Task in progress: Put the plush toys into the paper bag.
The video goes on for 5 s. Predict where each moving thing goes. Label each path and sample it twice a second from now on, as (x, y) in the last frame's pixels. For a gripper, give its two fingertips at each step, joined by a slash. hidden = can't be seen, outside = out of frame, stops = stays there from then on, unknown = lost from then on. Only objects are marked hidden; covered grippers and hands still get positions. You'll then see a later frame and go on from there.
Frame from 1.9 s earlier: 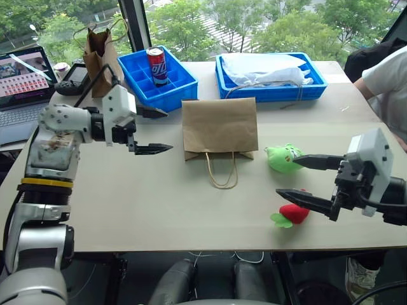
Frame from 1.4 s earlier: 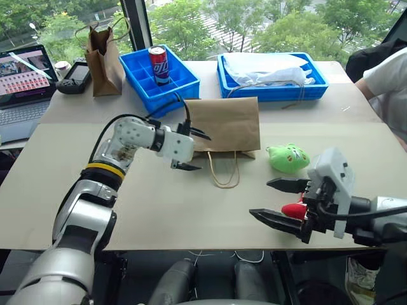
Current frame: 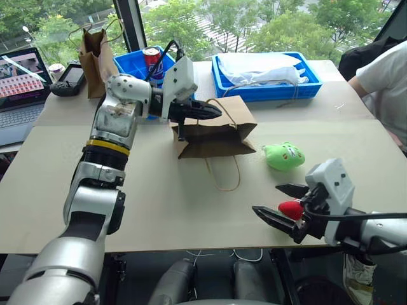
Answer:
brown paper bag: (214, 128) (216, 134) (218, 137) (214, 136) (214, 134) (213, 127) stops
green plush toy: (285, 158) (285, 158) (285, 158) (285, 158) (285, 158) (285, 158) (280, 156) (251, 135) (220, 138) (218, 137) (209, 134)
left gripper: (220, 111)/(222, 114) (226, 117)/(228, 120) (233, 117)/(236, 120) (220, 102)/(222, 105) (217, 94)/(219, 97) (220, 95)/(222, 98) (221, 95)/(223, 98) (226, 96)/(228, 99) (231, 93)/(233, 96) (230, 95)/(233, 99) (227, 95)/(230, 98)
right gripper: (275, 187)/(252, 207) (251, 176)/(233, 191) (227, 166)/(216, 175) (221, 166)/(214, 173) (219, 168)/(214, 174) (287, 141)/(270, 146) (286, 146)/(277, 154) (258, 127)/(251, 134) (228, 127)/(219, 135) (257, 112)/(236, 125) (288, 156)/(274, 182)

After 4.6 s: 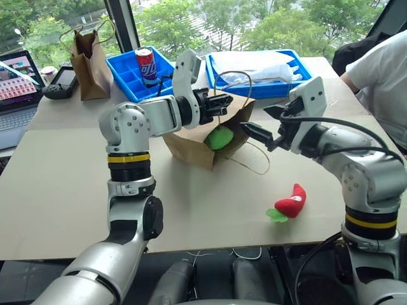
brown paper bag: (209, 130) (212, 128) (216, 129) (216, 129) (218, 132) (218, 132) (218, 133) (217, 133) (217, 135) (214, 146) (212, 150)
green plush toy: (218, 137) (207, 133) (203, 135) (203, 135) hidden hidden hidden hidden hidden hidden hidden
red chili plush toy: (292, 209) (292, 209) (292, 209) (282, 157) (237, 134) (226, 144) (228, 142) (224, 139) (223, 136) (215, 141) hidden
left gripper: (230, 96)/(233, 99) (226, 95)/(229, 98) (233, 95)/(235, 98) (231, 95)/(234, 98) (240, 95)/(242, 98) (240, 94)/(243, 97) (240, 96)/(242, 99) (233, 91)/(236, 94) (226, 81)/(228, 84) (218, 92)/(220, 95) (215, 105)/(217, 108)
right gripper: (263, 109)/(240, 123) (294, 168)/(283, 196) (299, 190)/(299, 219) (291, 154)/(289, 164) (244, 132)/(242, 140) (228, 135)/(226, 147) (259, 134)/(247, 160) (258, 149)/(249, 165) (252, 110)/(247, 118) (235, 118)/(232, 122) (223, 129)/(220, 133)

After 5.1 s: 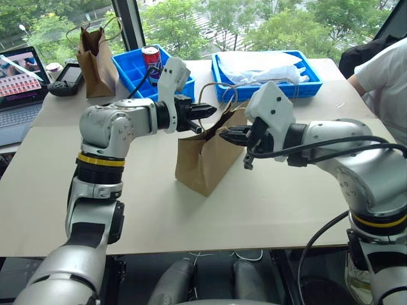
brown paper bag: (212, 150) (201, 142) (171, 141) (170, 141) (169, 141) (166, 142) (176, 144) (179, 145) (197, 142) (218, 158) (215, 163)
red chili plush toy: hidden (202, 142) (169, 139) (168, 136) (168, 136) hidden hidden hidden hidden hidden hidden
left gripper: (214, 107)/(217, 110) (182, 79)/(193, 86) (137, 121)/(140, 140) (131, 118)/(134, 133) (137, 153)/(144, 169) (159, 161)/(173, 175) (161, 151)/(175, 162) (169, 148)/(173, 150) (173, 137)/(176, 140) (188, 142)/(190, 145) (180, 145)/(184, 159)
right gripper: (221, 130)/(219, 134) (257, 85)/(236, 119) (259, 131)/(254, 146) (236, 148)/(234, 150) (212, 137)/(211, 140) (179, 152)/(178, 155) (168, 158)/(166, 161) (177, 163)/(176, 165) (217, 177)/(216, 179) (279, 187)/(277, 189) (296, 172)/(294, 174)

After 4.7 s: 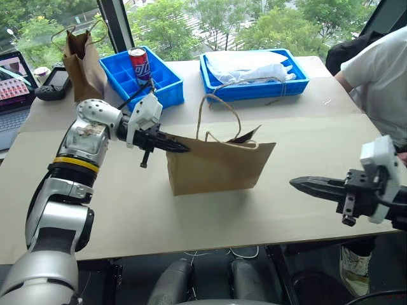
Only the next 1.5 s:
brown paper bag: (219, 161) (212, 165) (209, 165) (206, 165)
left gripper: (188, 147)/(190, 151) (174, 144)/(180, 164) (138, 138)/(151, 157) (101, 132)/(123, 150)
right gripper: (291, 180)/(289, 182) (299, 166)/(298, 168) (304, 159)/(300, 163) (308, 152)/(303, 158)

